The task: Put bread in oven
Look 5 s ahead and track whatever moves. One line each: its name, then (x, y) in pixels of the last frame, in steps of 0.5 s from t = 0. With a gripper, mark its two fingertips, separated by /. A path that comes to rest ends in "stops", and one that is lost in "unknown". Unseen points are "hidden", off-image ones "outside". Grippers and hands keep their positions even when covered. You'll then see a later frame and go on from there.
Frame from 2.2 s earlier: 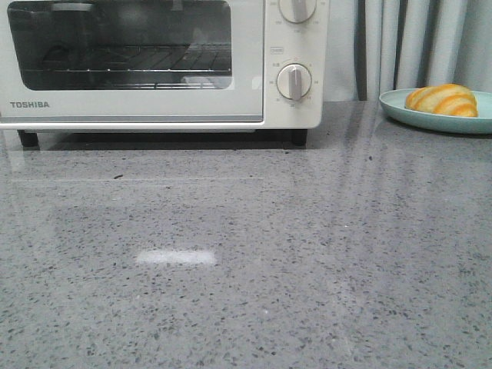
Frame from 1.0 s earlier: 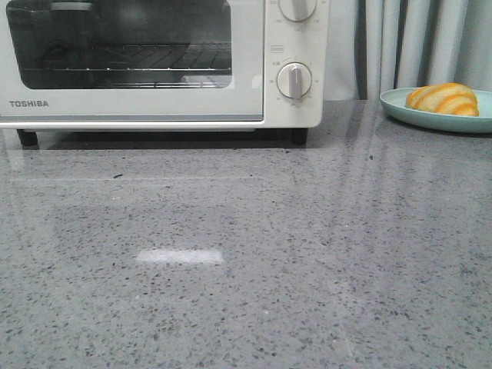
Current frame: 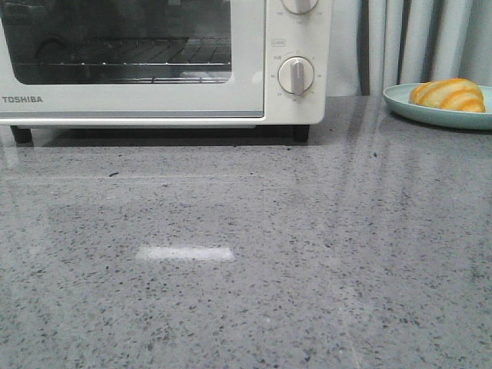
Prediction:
glass oven door: (131, 58) (131, 58) (131, 58) (131, 58) (131, 58) (131, 58) (132, 84) (132, 139) (132, 158) stops

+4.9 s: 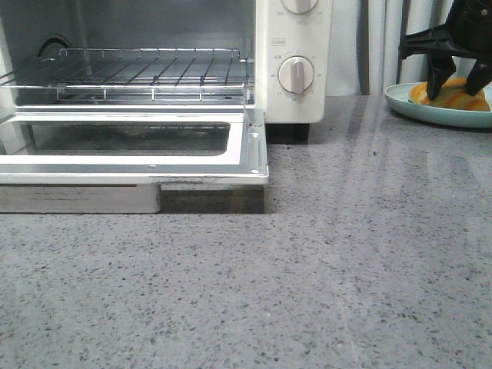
golden croissant bread: (450, 95) (449, 95) (299, 56) (149, 18) (107, 19) (137, 47) (144, 51) stops
right gripper: (431, 100)/(470, 95) (450, 105)/(467, 99) outside outside outside (158, 58)/(171, 46) (141, 55)/(163, 37) (124, 52)/(155, 27) outside outside outside

